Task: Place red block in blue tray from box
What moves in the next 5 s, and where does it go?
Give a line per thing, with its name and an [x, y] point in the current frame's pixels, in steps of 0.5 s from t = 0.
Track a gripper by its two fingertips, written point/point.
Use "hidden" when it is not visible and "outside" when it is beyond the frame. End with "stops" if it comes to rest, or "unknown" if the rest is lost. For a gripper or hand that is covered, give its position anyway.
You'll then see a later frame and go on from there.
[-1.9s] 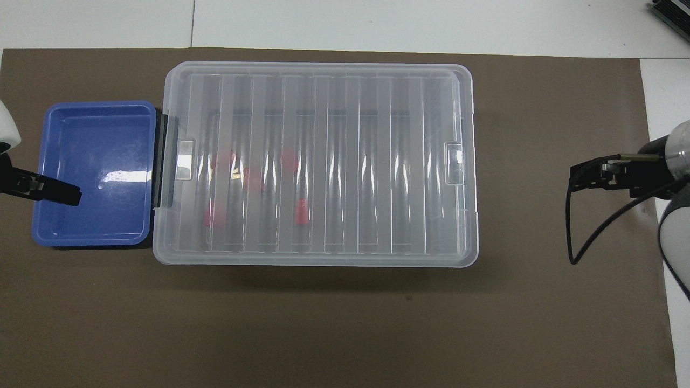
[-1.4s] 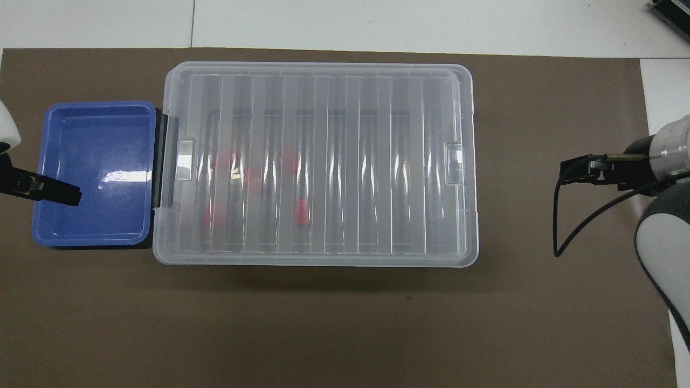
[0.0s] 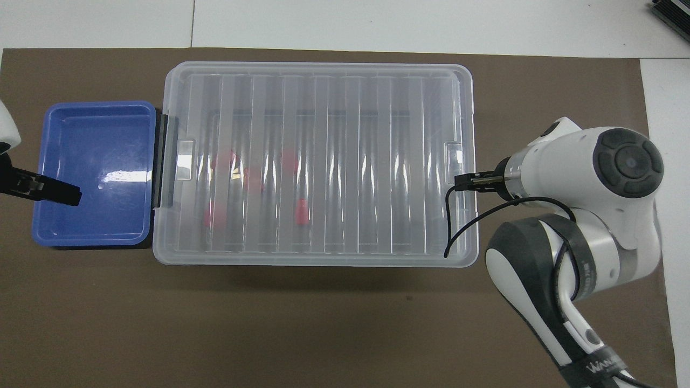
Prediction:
clear plastic box lid: [317, 163] [346, 163] [394, 164] [415, 164] [435, 164] stops
red block: [253, 180] [253, 180] [253, 180] [253, 180] [253, 180] [253, 180] [253, 180] [254, 181] [255, 182] [250, 184] [200, 181]
robot's left gripper: [72, 197]/[14, 185] [72, 197]/[14, 185] [72, 197]/[14, 185] [72, 197]/[14, 185] [72, 198]/[12, 185] [147, 164]/[95, 182] [215, 138]/[174, 161] [266, 153]/[230, 172] [268, 172]/[235, 185] [257, 178]/[244, 182] [219, 168]/[204, 175]
robot's right gripper: [510, 182]/[467, 183] [539, 186]/[495, 186] [586, 182]/[542, 189] [610, 178]/[568, 191] [624, 178]/[581, 192] [631, 174]/[588, 187] [627, 172]/[579, 175] [626, 171]/[573, 165] [628, 170]/[570, 161] [621, 178]/[563, 169] [626, 178]/[567, 169]

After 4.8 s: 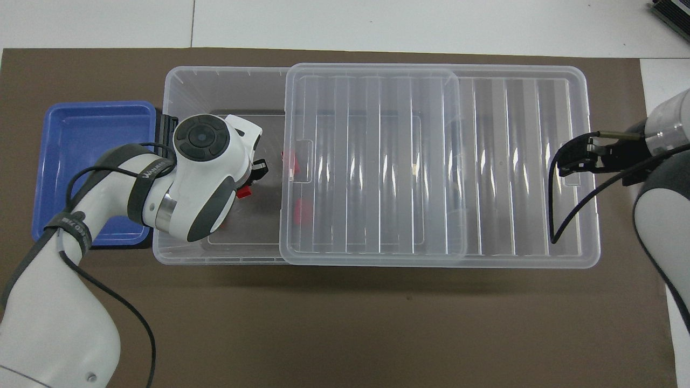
clear plastic box lid: [438, 164] [438, 164] [438, 164] [438, 164] [438, 164] [438, 164] [424, 164] [389, 163] [354, 163] [333, 163] [333, 163]
red block: [243, 186] [150, 175] [87, 168] [95, 181] [109, 193] stops
robot's left gripper: [244, 179]/[230, 184] [166, 170]/[148, 176] [81, 154]/[64, 154] [102, 179]/[87, 178] [116, 193]/[102, 190] [120, 194]/[89, 189] [90, 157]/[46, 161] [71, 161]/[23, 166] outside [38, 183]/outside [36, 184]/outside
robot's right gripper: [626, 178]/[567, 169] [628, 178]/[569, 169] [631, 171]/[597, 166] [626, 164]/[625, 164] [616, 172]/[615, 172] [610, 182]/[609, 182] [588, 180]/[588, 180] [558, 179]/[557, 179] [512, 184]/[511, 184] [488, 189]/[488, 189] [490, 180]/[490, 180]

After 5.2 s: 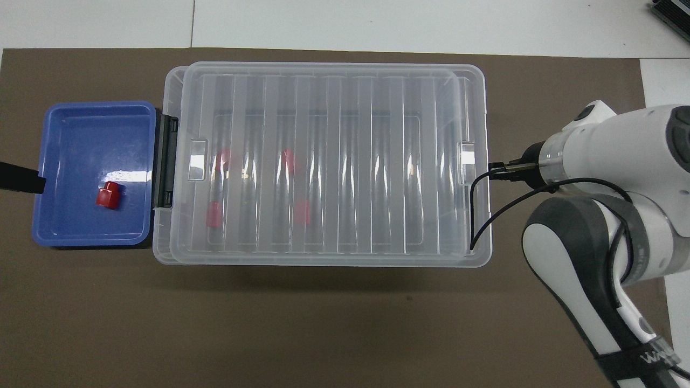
clear plastic box lid: [333, 163] [333, 163] [324, 163] [316, 163] stops
robot's left gripper: [35, 184]/outside [50, 183]/outside [60, 178]/outside [68, 172]/[8, 164] [61, 176]/[0, 168] stops
robot's right gripper: [500, 173]/[500, 173] [502, 175]/[501, 175] [483, 181]/[482, 181] [477, 182]/[477, 182] [530, 180]/[529, 180] [595, 173]/[567, 170] [636, 175]/[577, 166] [632, 186]/[574, 177] stops

